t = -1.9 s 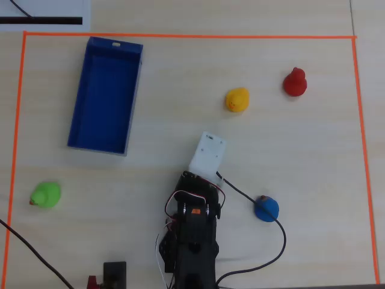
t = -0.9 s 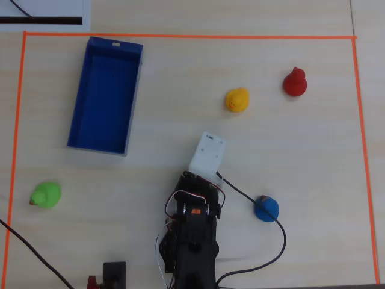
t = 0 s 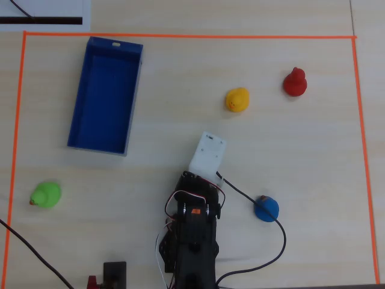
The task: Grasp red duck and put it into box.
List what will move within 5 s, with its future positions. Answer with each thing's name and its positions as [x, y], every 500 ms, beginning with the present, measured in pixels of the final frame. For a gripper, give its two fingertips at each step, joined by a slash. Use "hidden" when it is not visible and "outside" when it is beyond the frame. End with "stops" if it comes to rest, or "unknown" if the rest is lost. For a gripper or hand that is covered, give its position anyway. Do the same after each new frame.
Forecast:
gripper: [195, 178]/[193, 177] [195, 178]/[193, 177] [195, 178]/[193, 177] [195, 178]/[193, 177] [195, 178]/[193, 177] [195, 178]/[195, 178] [195, 178]/[195, 178] [195, 178]/[195, 178] [215, 159]/[212, 157] [277, 106]/[256, 86] [305, 75]/[282, 53]

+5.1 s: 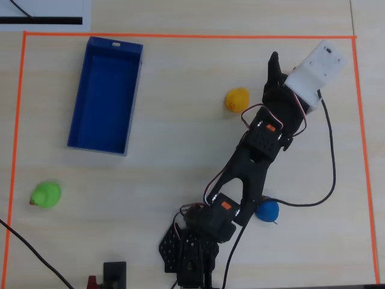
red duck: [295, 82] [295, 82] [295, 82] hidden [269, 67] [222, 81] [164, 98] [106, 116] [99, 121] stops
gripper: [304, 74]/[282, 53] [312, 74]/[291, 55] [303, 84]/[283, 67] [309, 82]/[304, 78] [288, 75]/[286, 72] [157, 76]/[154, 73] [99, 100]/[95, 98] [124, 101]/[97, 89] [181, 138]/[181, 138] [184, 161]/[184, 161] [184, 178]/[184, 178]

